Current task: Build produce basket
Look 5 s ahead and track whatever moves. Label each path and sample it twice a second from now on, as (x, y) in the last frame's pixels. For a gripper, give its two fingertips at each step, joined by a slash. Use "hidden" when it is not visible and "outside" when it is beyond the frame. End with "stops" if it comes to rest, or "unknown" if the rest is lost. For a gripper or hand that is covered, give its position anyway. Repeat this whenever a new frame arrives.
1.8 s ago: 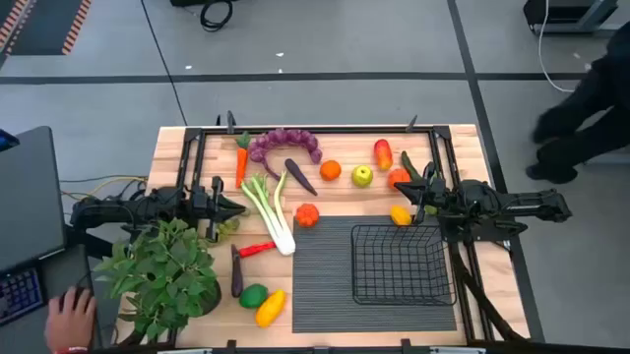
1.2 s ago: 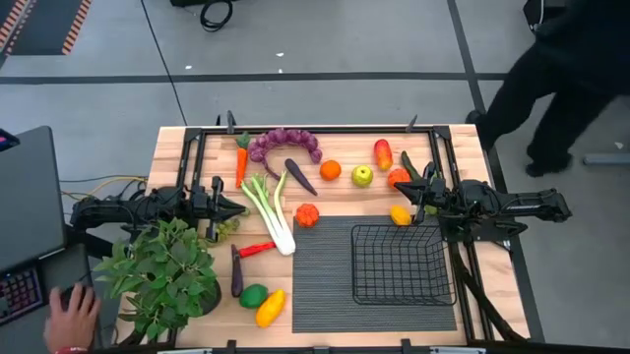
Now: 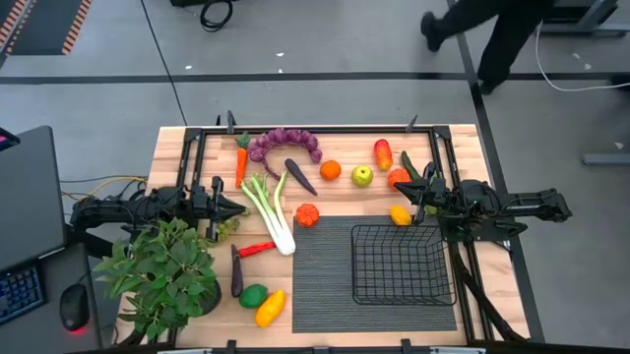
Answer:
robot's left gripper: (246, 208)/(246, 210) (242, 199)/(242, 201) (262, 172)/(262, 174) (283, 153)/(283, 155) (286, 148)/(286, 149) (288, 150)/(289, 152) (280, 147)/(284, 151) (280, 156)/(288, 166) (281, 158)/(289, 167) (289, 152)/(295, 158) (289, 152)/(295, 158)
robot's right gripper: (394, 184)/(394, 183) (394, 184)/(394, 183) (394, 184)/(394, 182) (394, 184)/(394, 182) (394, 184)/(394, 182) (401, 173)/(401, 172) (403, 154)/(404, 152) (376, 141)/(376, 140) (348, 127)/(349, 126) (344, 131)/(345, 130) (341, 134)/(342, 134)

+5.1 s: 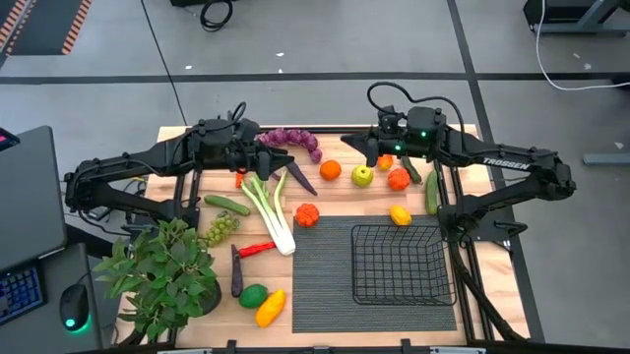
robot's left gripper: (289, 152)/(295, 158) (284, 158)/(292, 164) (277, 162)/(287, 167) (287, 171)/(299, 173) (291, 165)/(302, 166) (296, 164)/(307, 167) (300, 181)/(309, 188) (303, 201)/(308, 214) (297, 170)/(303, 190) (310, 165)/(302, 184) (304, 174)/(297, 188)
robot's right gripper: (341, 140)/(341, 139) (340, 149)/(343, 146) (356, 163)/(369, 157) (371, 166)/(385, 158) (364, 161)/(378, 151) (367, 163)/(381, 156) (370, 172)/(385, 169) (379, 193)/(396, 192) (377, 201)/(394, 198) (376, 205)/(392, 200) (373, 209)/(388, 204)

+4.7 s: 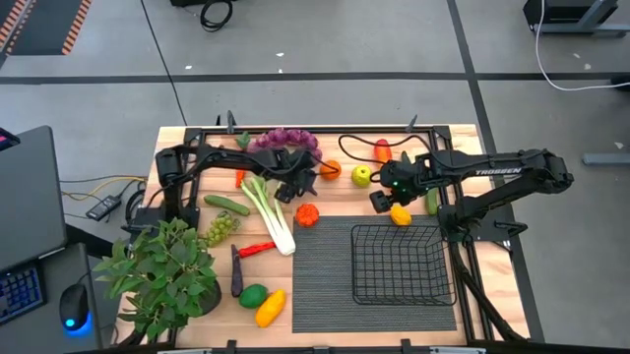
purple eggplant: (300, 176) (300, 177) (309, 174) (335, 172) (354, 181) (359, 190) (363, 190) (367, 198) (373, 220) (379, 242) (382, 253)
robot's left gripper: (307, 170)/(298, 188) (303, 176)/(299, 186) (314, 166)/(314, 172) (343, 163)/(346, 166) (363, 174)/(366, 177) (368, 181)/(372, 184) (369, 183)/(373, 187) (369, 184)/(373, 188) (340, 181)/(346, 189) (312, 195)/(316, 205) (311, 196)/(314, 206)
robot's right gripper: (375, 207)/(390, 202) (371, 209)/(387, 204) (367, 205)/(382, 200) (365, 174)/(376, 172) (368, 164)/(377, 162) (367, 174)/(375, 172) (369, 177)/(373, 175) (373, 186)/(374, 185) (383, 211)/(384, 210) (394, 233)/(397, 231) (396, 235)/(407, 230)

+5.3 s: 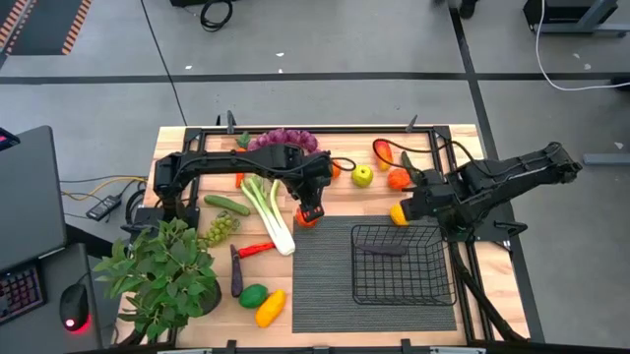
light green cucumber: (431, 193) (431, 193) (431, 193) (431, 193) (431, 193) (429, 193) (425, 189) (421, 186) (416, 196) (410, 213) (403, 235)
robot's left gripper: (313, 199)/(317, 208) (338, 176)/(340, 187) (351, 156)/(351, 169) (347, 154)/(349, 166) (329, 161)/(331, 170) (307, 163)/(309, 173) (303, 164)/(305, 173) (302, 159)/(305, 167) (300, 151)/(305, 160) (300, 151)/(305, 158) (292, 184)/(300, 196)
robot's right gripper: (409, 211)/(424, 208) (415, 196)/(431, 193) (424, 206)/(441, 201) (420, 194)/(437, 190) (421, 189)/(437, 186) (424, 199)/(439, 195) (426, 204)/(439, 200) (423, 201)/(430, 199) (404, 187)/(411, 186) (400, 216)/(403, 211) (414, 245)/(418, 237)

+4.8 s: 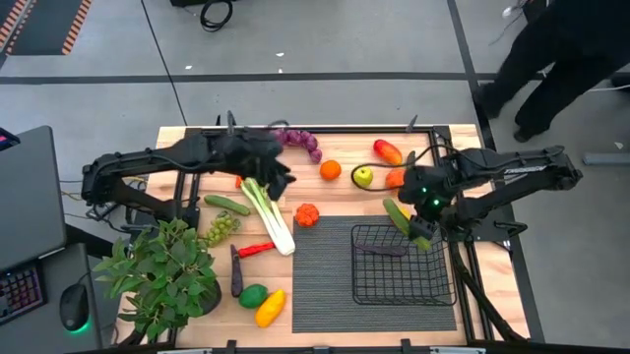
light green cucumber: (407, 224) (397, 251) (391, 268) stops
small orange pumpkin: (307, 214) (307, 214) (307, 214) (307, 214) (311, 214) (326, 218) (331, 229) stops
robot's left gripper: (291, 172)/(296, 180) (298, 196)/(306, 211) (299, 200)/(304, 218) (302, 197)/(304, 215) (304, 205)/(308, 222) (310, 205)/(314, 220) (314, 212)/(317, 227) (329, 217)/(330, 236) (331, 219)/(332, 240) (332, 223)/(332, 244) (329, 221)/(329, 238)
robot's right gripper: (410, 239)/(413, 233) (418, 255)/(425, 242) (412, 249)/(422, 235) (409, 245)/(419, 232) (408, 245)/(419, 231) stops

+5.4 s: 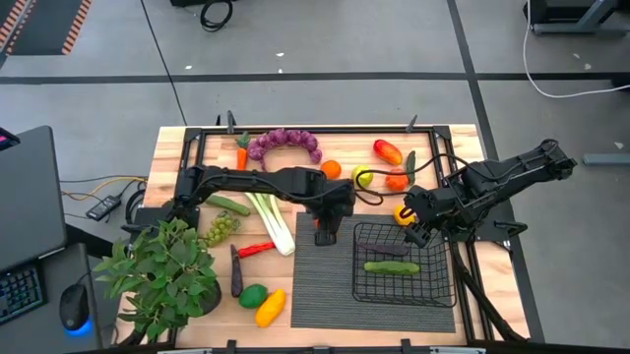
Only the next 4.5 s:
small orange pumpkin: (325, 223) (327, 220) (317, 221) (307, 223) (297, 219) (296, 218) (291, 216) (305, 204) (369, 216) (384, 227)
robot's left gripper: (337, 219)/(337, 225) (324, 204)/(324, 220) (327, 201)/(328, 225) (318, 209)/(319, 232) (304, 207)/(305, 230) (297, 206)/(300, 229) (286, 209)/(289, 228) (302, 197)/(306, 218) (369, 211)/(373, 233) (388, 218)/(391, 243)
robot's right gripper: (406, 241)/(418, 227) (406, 241)/(418, 227) (406, 241)/(418, 227) (406, 241)/(418, 228) (404, 237)/(416, 224) (403, 236)/(415, 222) (404, 236)/(415, 222) (414, 232)/(429, 219) (432, 241)/(448, 229) (435, 248)/(448, 234)

